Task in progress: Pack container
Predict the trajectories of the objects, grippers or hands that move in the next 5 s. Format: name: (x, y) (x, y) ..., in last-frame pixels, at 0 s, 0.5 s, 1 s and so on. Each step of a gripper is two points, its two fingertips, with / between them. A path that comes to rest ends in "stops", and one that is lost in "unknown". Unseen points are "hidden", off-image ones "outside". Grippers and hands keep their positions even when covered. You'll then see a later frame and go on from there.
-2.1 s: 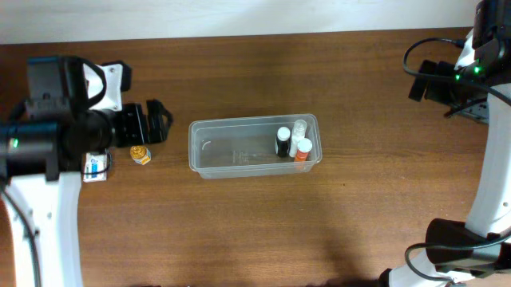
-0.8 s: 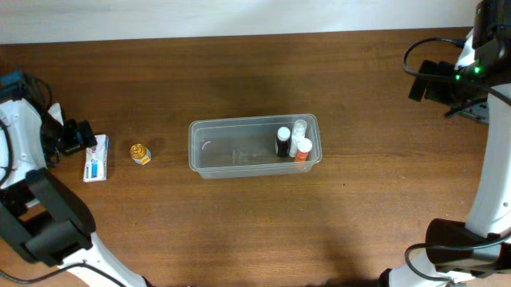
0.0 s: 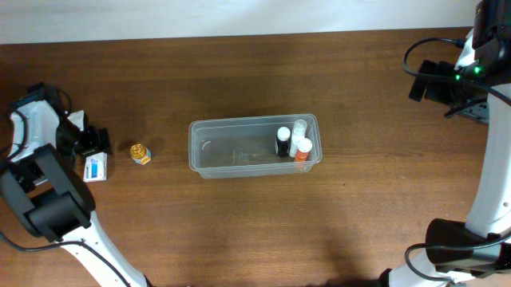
white Panadol box: (96, 159) (100, 158) (105, 157) (108, 157) (109, 157) (111, 146) (117, 103) (198, 94) (233, 121) (233, 140) (234, 141)
robot's left gripper: (79, 165)/(113, 154) (98, 154)/(132, 146) (100, 156)/(125, 150) (102, 158)/(124, 150) (109, 162)/(121, 156) (114, 158)/(123, 153) (114, 107)/(125, 103) (205, 86)/(215, 90) (238, 114)/(246, 123) (231, 139)/(237, 148) (235, 136)/(238, 145)

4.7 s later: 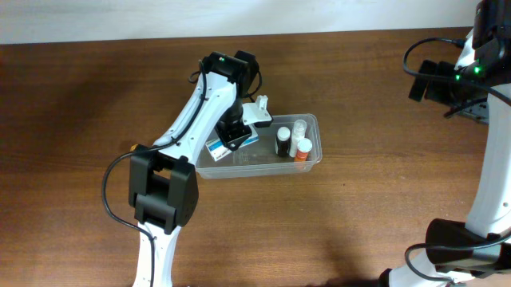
white Panadol box: (232, 143) (235, 139) (238, 141) (243, 145) stops
robot's left gripper: (232, 139)/(237, 148) (236, 134)/(239, 143) (238, 131)/(243, 145) (240, 129)/(245, 144) (242, 104)/(253, 125) (143, 85)/(182, 96) (97, 128)/(133, 115) (117, 124)/(155, 117) (125, 149)/(161, 140) (130, 158)/(164, 148) (130, 156)/(164, 146)

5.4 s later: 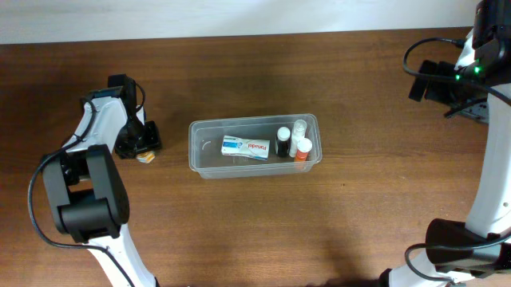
small gold-lidded jar: (145, 153) (146, 153) (142, 135) (171, 124) (211, 129) (214, 140) (211, 149) (211, 149) (209, 150) stops
robot's left gripper: (137, 157)/(160, 151) (143, 156)/(155, 153) (140, 137)/(153, 133) (167, 115)/(183, 115) (209, 122)/(224, 126) (210, 138)/(225, 143) (207, 147)/(222, 150) (205, 143)/(224, 146) (196, 139)/(232, 145) (186, 124)/(226, 130) (134, 167)/(189, 179)

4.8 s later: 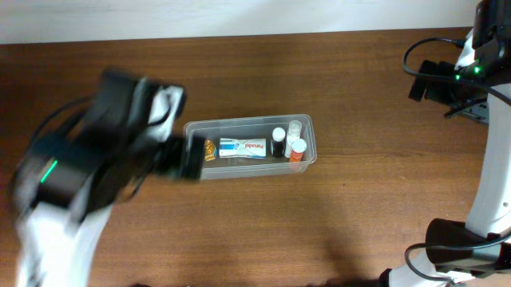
robot's left gripper: (156, 141)/(205, 149) (112, 202)/(170, 217) (94, 201)/(155, 214) (131, 161)/(183, 175) (140, 171)/(186, 183) (143, 179)/(186, 187) stops
robot's right gripper: (415, 94)/(462, 111) (415, 94)/(462, 111) (415, 94)/(462, 111) (415, 94)/(462, 111) (415, 94)/(462, 111) (415, 94)/(462, 111) (415, 94)/(462, 111) (415, 94)/(462, 111) (410, 105)/(465, 118) (416, 196)/(472, 207) (402, 166)/(450, 169)

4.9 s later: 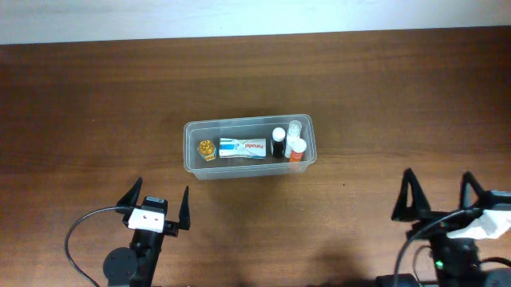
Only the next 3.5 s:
robot's right gripper: (409, 168)/(459, 173) (381, 172)/(431, 168) (370, 165)/(417, 160) (358, 174)/(400, 170) stops

